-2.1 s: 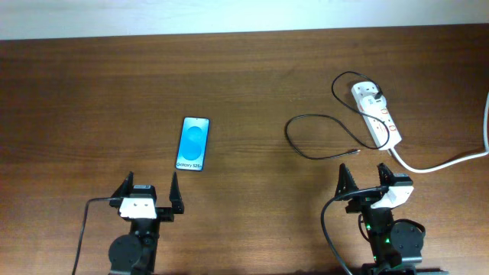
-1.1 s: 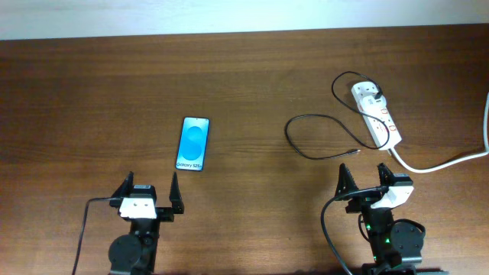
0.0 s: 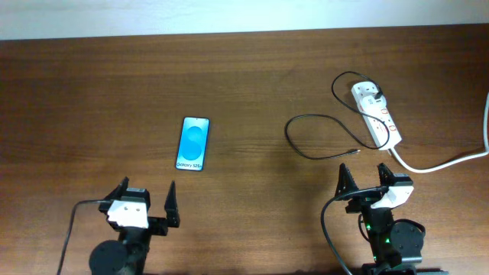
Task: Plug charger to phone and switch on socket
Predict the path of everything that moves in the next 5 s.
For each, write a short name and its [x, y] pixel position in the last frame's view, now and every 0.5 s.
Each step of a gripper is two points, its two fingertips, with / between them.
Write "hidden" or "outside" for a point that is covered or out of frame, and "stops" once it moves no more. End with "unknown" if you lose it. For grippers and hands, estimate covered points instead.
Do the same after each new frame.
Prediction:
blue-screen Galaxy phone: [193, 144] [193, 144] [193, 144] [193, 144] [193, 144] [193, 144] [203, 154] [214, 165] [226, 177] [229, 173] [223, 162]
robot's left gripper: [129, 179]/[172, 182] [135, 144]/[180, 152] [168, 141]/[203, 148] [173, 139]/[205, 143] [179, 145]/[210, 150] [183, 145]/[206, 149] [189, 155]/[213, 155] [191, 176]/[216, 169] [216, 185]/[238, 171] [219, 182]/[240, 166] [216, 169]/[238, 155]

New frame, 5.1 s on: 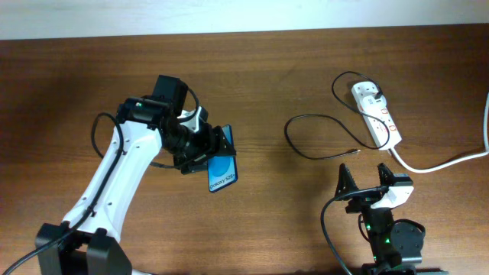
blue-screen Galaxy phone: [221, 159] [205, 147] [199, 141] [193, 135] [190, 139] [192, 149] [197, 147] [201, 138] [209, 138] [223, 138] [236, 139]
robot's left gripper: [211, 166]/[233, 154] [194, 153]/[219, 145] [186, 141]/[213, 135] [180, 138]/[207, 132] [177, 143]/[205, 137] [178, 158]/[205, 148] [184, 159]/[209, 144] [191, 148]/[209, 125] [202, 148]/[219, 125] [212, 146]/[228, 122] [228, 146]/[245, 123]
robot's right gripper: [343, 165]/[379, 165] [343, 165]/[379, 165] [301, 207]/[312, 190] [302, 191]/[315, 189] [297, 177]/[313, 188] [296, 178]/[312, 188] [293, 174]/[314, 172] [278, 170]/[296, 170] [259, 158]/[275, 159] [240, 154]/[258, 151] [242, 145]/[249, 143]

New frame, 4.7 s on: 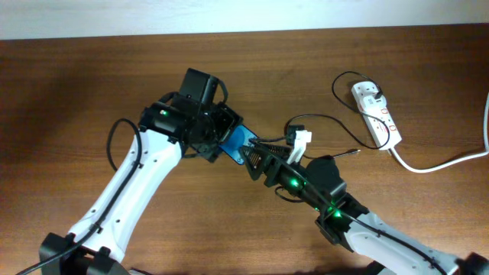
blue-screen Galaxy phone: [231, 139] [239, 139] [241, 139] [244, 138] [245, 139] [246, 140] [248, 142] [251, 145] [254, 136] [256, 120] [256, 117]
robot's left gripper: [222, 147]/[238, 123] [228, 146]/[245, 123] [234, 146]/[252, 123] [233, 145]/[252, 123] [216, 128]/[250, 112] [186, 138]/[225, 123] [210, 163]/[235, 136] [233, 144]/[242, 127] [239, 134]/[242, 126] [249, 117]/[251, 110] [253, 114]/[255, 110]
robot's right gripper: [241, 148]/[257, 145] [242, 145]/[248, 144] [244, 147]/[247, 146] [247, 145]/[248, 145] [249, 153]/[249, 153] [253, 166]/[253, 166] [252, 150]/[252, 150] [251, 148]/[251, 148] [254, 140]/[254, 141] [260, 127]/[259, 130] [261, 127]/[258, 135]

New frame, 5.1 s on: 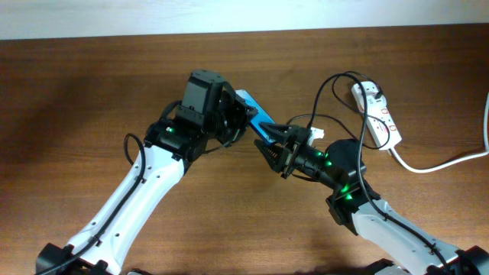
blue-screen Galaxy phone: [256, 117] [230, 128] [218, 144] [215, 150] [212, 157] [212, 157] [212, 157] [212, 159] [222, 141] [215, 115] [212, 108]
black charger cable: [340, 122] [340, 122] [340, 122] [340, 122] [340, 122] [340, 122] [340, 122] [339, 131] [326, 143] [317, 150] [315, 153]
robot's left gripper: [254, 113]/[256, 110] [218, 128]/[220, 127] [216, 140]/[217, 140] [214, 148]/[215, 147] [213, 155]/[214, 155] [213, 155]/[214, 155] [213, 155]/[214, 154] [212, 157]/[213, 157] [223, 144]/[224, 144] [220, 107]/[221, 106] [209, 103]/[210, 103]
robot's right gripper: [260, 126]/[256, 142] [257, 141]/[258, 173] [255, 158]/[272, 172] [264, 162]/[294, 169] [272, 160]/[304, 164] [295, 120]/[326, 125] [335, 144]/[353, 160] [349, 165]/[349, 165] [331, 151]/[332, 151] [303, 160]/[303, 160] [286, 167]/[286, 167]

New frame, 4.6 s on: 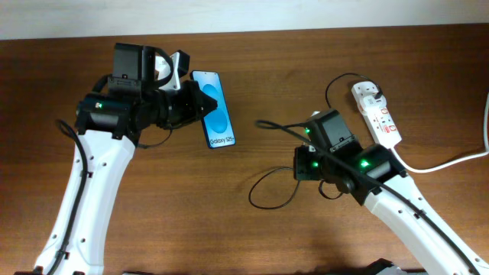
blue-screen Galaxy phone: [213, 109] [211, 107] [209, 105] [203, 106] [190, 111] [182, 114] [181, 114] [181, 114] [181, 114] [182, 114] [186, 119]
black charger cable: [316, 151] [314, 154] [313, 156] [311, 157] [307, 156] [305, 154] [305, 150] [305, 149] [303, 151] [300, 158] [297, 163]
robot's left gripper: [214, 104]/[215, 104] [208, 103]/[209, 103] [208, 98]/[209, 98] [204, 102]/[205, 102] [179, 108]/[180, 108] [179, 110]/[180, 109] [179, 110]/[180, 109] [179, 110]/[180, 109] [179, 111]/[180, 110] [180, 111]/[181, 110] [188, 112]/[189, 112]
robot's right gripper: [300, 162]/[300, 162] [283, 168]/[284, 168] [281, 170]/[282, 170] [279, 173]/[280, 173] [261, 175]/[266, 174] [257, 163]/[278, 160] [292, 164]/[308, 169] [290, 177]/[299, 181] [293, 173]/[293, 173] [263, 181]/[263, 181] [259, 185]/[260, 185]

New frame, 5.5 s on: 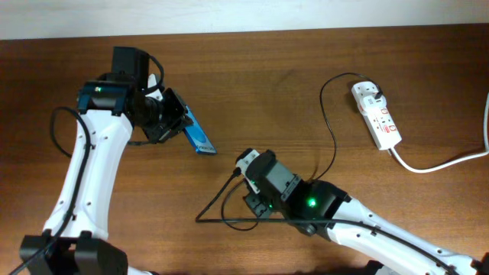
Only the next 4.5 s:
blue-screen Galaxy phone: [194, 128] [211, 142] [216, 140] [216, 141] [215, 141] [213, 142] [206, 144] [190, 144] [169, 145] [168, 145]
black charger cable: [296, 163] [302, 163] [297, 161] [296, 160] [296, 160] [295, 160] [297, 163] [300, 162] [300, 152] [301, 154]
robot's left gripper: [190, 123]/[191, 122] [207, 134]/[208, 133] [211, 129]/[212, 128] [211, 131]/[211, 131] [210, 131]/[211, 131] [209, 133]/[210, 133] [204, 133]/[205, 132] [170, 133]/[171, 132] [160, 137]/[161, 136] [160, 136]/[161, 136]
robot's right gripper: [251, 187]/[251, 187] [260, 187]/[260, 186] [243, 184]/[243, 184] [242, 176]/[242, 176] [239, 175]/[239, 175] [236, 176]/[237, 176] [247, 191]/[247, 190] [258, 174]/[267, 171] [241, 135]/[274, 149] [286, 161]/[312, 185]

